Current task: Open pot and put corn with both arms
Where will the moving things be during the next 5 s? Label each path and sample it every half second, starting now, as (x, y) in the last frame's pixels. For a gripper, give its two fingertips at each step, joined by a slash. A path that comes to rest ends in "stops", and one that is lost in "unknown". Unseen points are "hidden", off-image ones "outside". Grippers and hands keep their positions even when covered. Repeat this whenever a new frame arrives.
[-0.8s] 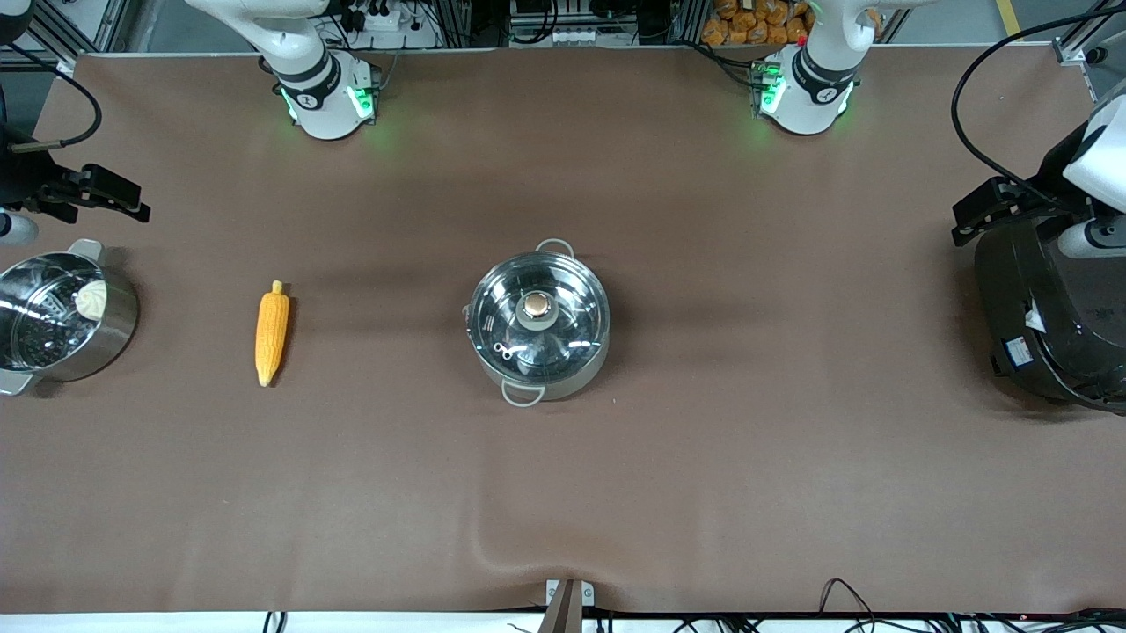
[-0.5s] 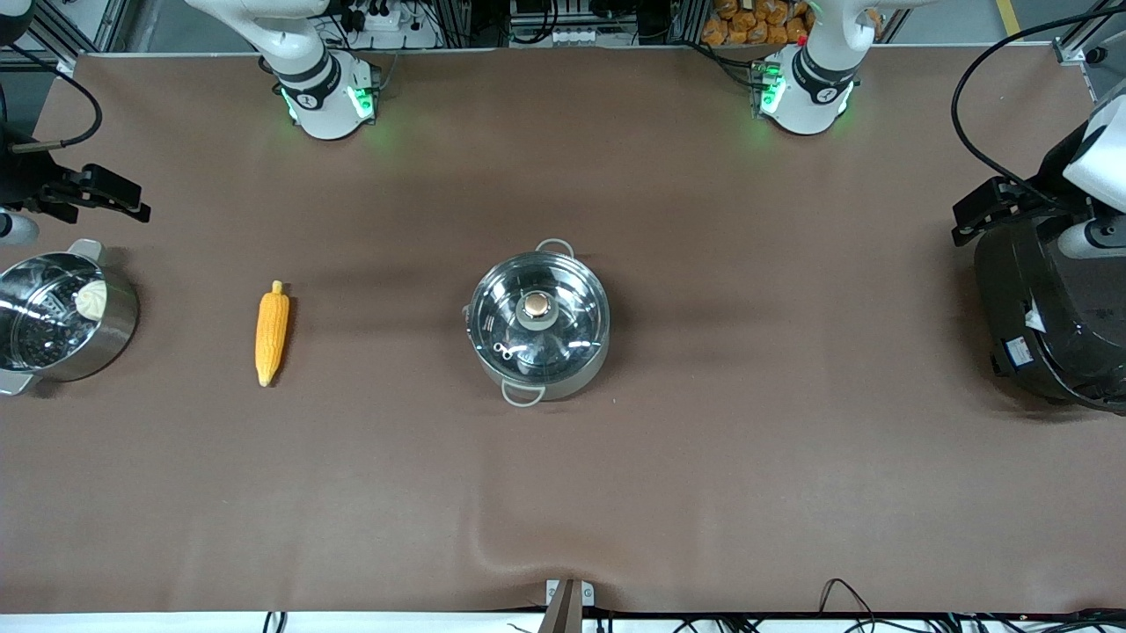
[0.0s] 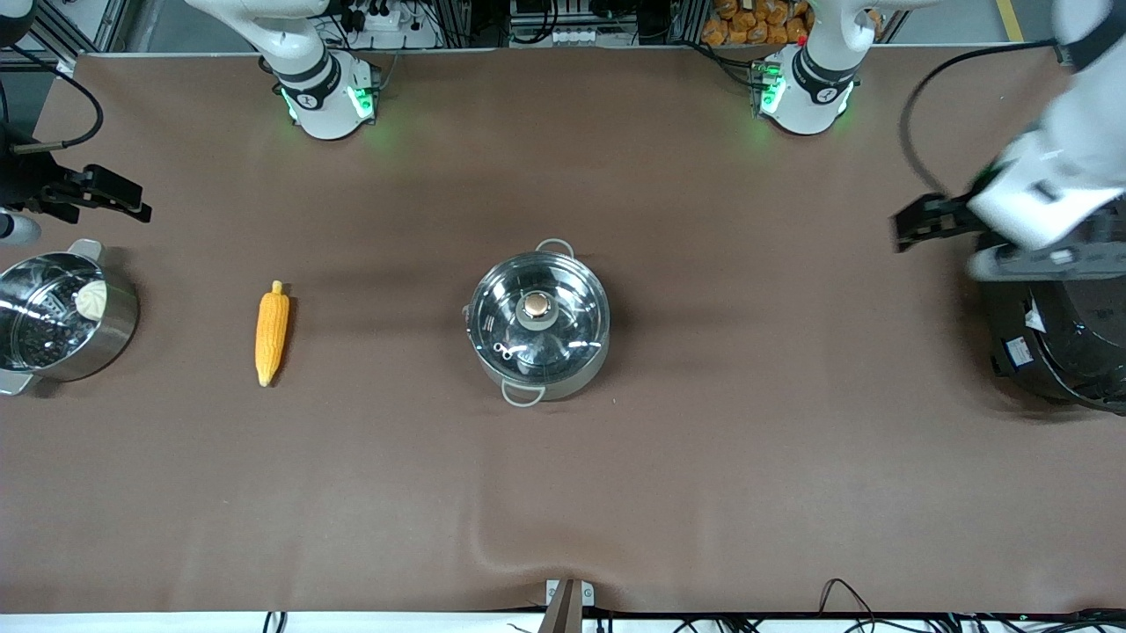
yellow corn cob: (271, 334) (271, 334) (271, 334) (271, 334) (271, 334) (271, 334) (245, 346) (238, 345) (250, 331) (380, 328) (490, 327)
glass pot lid with knob: (537, 315) (537, 315) (537, 315) (537, 315) (537, 315) (537, 315) (537, 315) (557, 308) (594, 294) (717, 285) (781, 300)
robot's left gripper: (901, 247)/(975, 245) (731, 278)/(797, 265) (598, 306)/(653, 286) (539, 309)/(586, 286) (519, 316)/(559, 296) (518, 319)/(554, 301) (521, 318)/(548, 305) (521, 311)/(547, 299) (559, 283)/(588, 268) (701, 281)/(731, 267) (786, 294)/(812, 285)
robot's right gripper: (81, 218)/(147, 216) (106, 237)/(168, 236) (178, 270)/(229, 270) (204, 294)/(250, 295) (235, 321)/(279, 320) (250, 319)/(288, 317) (247, 330)/(269, 329) (196, 336)/(218, 331) (201, 313)/(224, 306) (372, 321)/(393, 313) (481, 300)/(500, 291)

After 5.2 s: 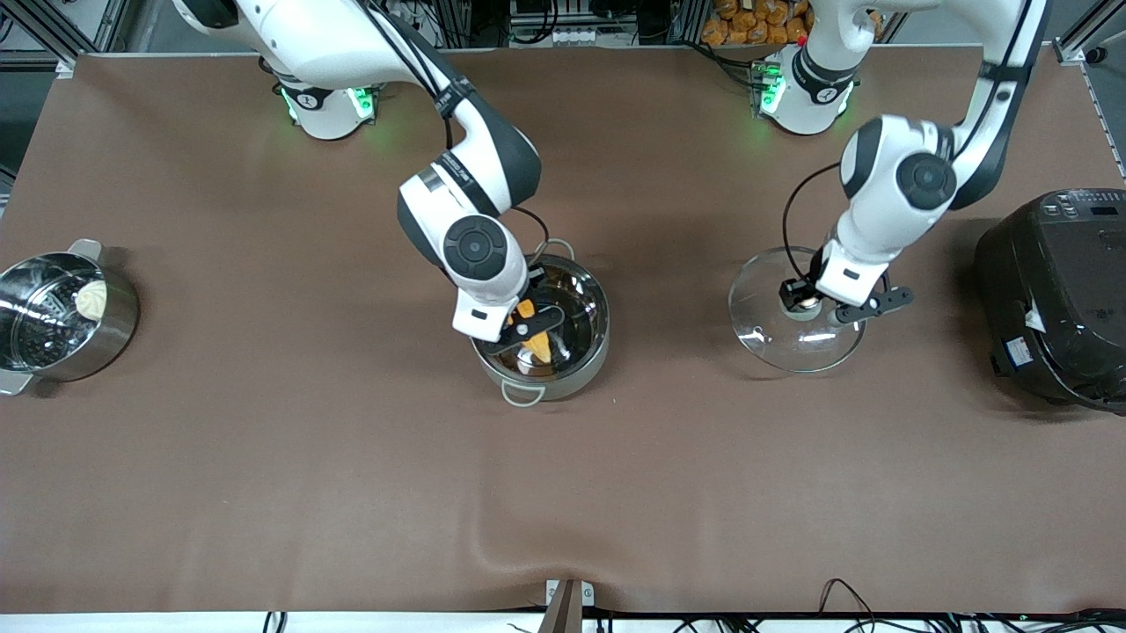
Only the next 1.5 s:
robot's left gripper: (789, 308)/(813, 300) (800, 323)/(822, 316) (810, 336)/(849, 322) (880, 322)/(932, 305)
robot's right gripper: (503, 303)/(522, 294) (518, 315)/(537, 305) (506, 320)/(550, 298) (397, 349)/(450, 336)

